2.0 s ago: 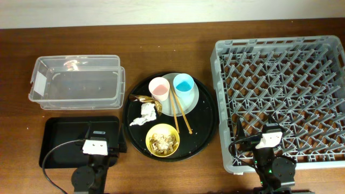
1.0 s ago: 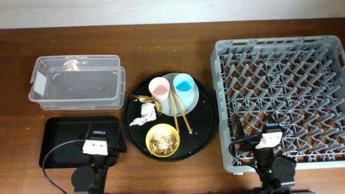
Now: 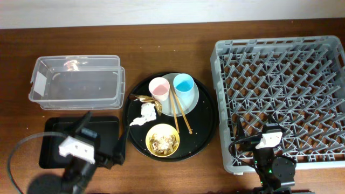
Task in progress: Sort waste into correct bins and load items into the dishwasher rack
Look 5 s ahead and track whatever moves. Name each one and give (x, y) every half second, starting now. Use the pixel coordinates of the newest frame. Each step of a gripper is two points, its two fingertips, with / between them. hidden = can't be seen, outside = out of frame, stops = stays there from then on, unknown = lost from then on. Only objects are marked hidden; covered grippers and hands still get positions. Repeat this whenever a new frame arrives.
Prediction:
crumpled white napkin: (144, 114) (144, 114) (144, 114) (143, 114) (141, 113) hidden (94, 88) stops
robot's left gripper: (92, 110)/(126, 124) (118, 103)/(131, 104) (132, 115)/(148, 115) (139, 119)/(144, 119) (130, 90)/(130, 90) (83, 82)/(91, 79) (112, 90)/(121, 87) (136, 108)/(143, 99) (140, 105)/(148, 96) (144, 106)/(151, 100) (145, 106)/(149, 102)

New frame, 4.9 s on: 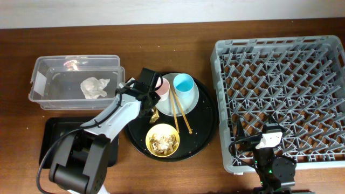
gold wrapper: (148, 108) (145, 109) hidden hidden hidden (73, 84) stops
yellow bowl: (162, 140) (162, 140) (162, 140) (162, 140) (162, 140) (162, 140) (162, 140) (162, 140) (152, 137) (151, 138) (148, 135)
food scraps: (163, 143) (163, 143) (163, 143) (163, 143) hidden hidden (163, 143) (163, 143) hidden (152, 141) hidden
robot's left gripper: (145, 106)/(150, 101) (147, 107)/(147, 107) (121, 85)/(121, 85) (73, 74)/(73, 73) (100, 75)/(112, 66) (169, 140)/(182, 143) (175, 137)/(183, 139) (173, 135)/(178, 136) (165, 134)/(170, 135) (159, 130)/(164, 127) (160, 128)/(160, 128)

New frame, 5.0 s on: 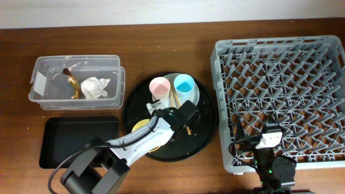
yellow bowl: (148, 135) (134, 128) (113, 125) (85, 126) (72, 126) (87, 121) (122, 119) (149, 129) stops
robot's left gripper: (160, 128)/(160, 128) (159, 126)/(159, 126) (113, 119)/(113, 119) (68, 125)/(68, 125) (67, 124)/(67, 124) (74, 119)/(74, 119) (132, 111)/(132, 111) (160, 128)/(160, 128) (148, 126)/(164, 126) (131, 91)/(141, 89) (144, 90)/(154, 88)

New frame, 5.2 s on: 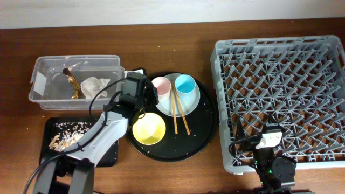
pink cup: (161, 88) (160, 93) (157, 83) (163, 88) (173, 102) (183, 114) (192, 117) (192, 115) (193, 105) (209, 87) (235, 72)
robot's left gripper: (146, 93)/(155, 90) (150, 95)/(152, 95) (148, 83)/(148, 83) (144, 90)/(144, 90) (150, 100)/(150, 100) (175, 106)/(175, 106) (186, 110)/(186, 110) (186, 110)/(186, 110) (184, 105)/(185, 107) (149, 86)/(150, 86) (148, 92)/(150, 92)
robot's right gripper: (239, 119)/(267, 116) (239, 119)/(267, 116) (239, 119)/(268, 116) (226, 126)/(251, 114) (221, 135)/(237, 114) (212, 131)/(222, 111) (191, 133)/(196, 110) (193, 130)/(196, 114) (193, 121)/(197, 106) (215, 93)/(228, 90) (234, 79)/(247, 79)

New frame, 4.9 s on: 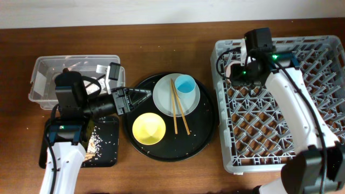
pink cup: (235, 72) (235, 77) (234, 82) (234, 85) (234, 85) (234, 84) (235, 84) (235, 83) hidden hidden hidden
blue cup: (185, 86) (185, 86) (185, 86) (185, 86) (186, 87) (185, 87) (183, 87) (183, 88) (188, 92) (193, 95) (194, 93)
robot's left gripper: (148, 92)/(150, 93) (147, 92)/(149, 92) (155, 94)/(161, 93) (163, 78)/(176, 77) (177, 85)/(184, 85) (178, 86)/(178, 86) (158, 74)/(158, 74) (184, 84)/(184, 84) (189, 87)/(189, 87) (191, 88)/(191, 88) (188, 90)/(188, 91)
robot's right gripper: (234, 79)/(247, 78) (231, 81)/(249, 81) (231, 78)/(259, 77) (234, 79)/(263, 78) (234, 79)/(263, 78) (234, 79)/(263, 78) (221, 88)/(246, 82) (220, 108)/(229, 85) (202, 117)/(205, 91) (199, 114)/(199, 96) (197, 107)/(198, 92)

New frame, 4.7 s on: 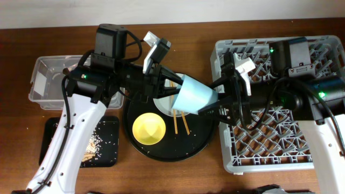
blue cup: (195, 96) (193, 91) (217, 93) (243, 109) (243, 117) (239, 119) (238, 120) (238, 120) hidden (238, 120) (238, 120)
wooden chopstick: (181, 107) (181, 107) (181, 107) (181, 107) (181, 107) (181, 107) (181, 107) (181, 107) (182, 106) (189, 94) (232, 90)
wooden chopstick: (174, 107) (174, 107) (174, 107) (174, 107) (174, 107) (174, 107) (174, 107) (174, 107) (174, 107) (162, 122) (162, 122)
robot's left gripper: (190, 88)/(190, 88) (191, 92)/(192, 94) (158, 73)/(161, 75) (145, 78)/(151, 79) (145, 79)/(151, 80) (134, 77)/(140, 77) (83, 83)/(108, 73) stops
robot's right gripper: (199, 112)/(199, 96) (197, 103)/(197, 88) (214, 93)/(223, 87) (240, 115)/(254, 114) (240, 120)/(255, 119) (226, 112)/(245, 112) (171, 117)/(192, 109) (178, 106)/(187, 102) (181, 110)/(185, 108) (190, 93)/(191, 93) (270, 84)/(270, 84)

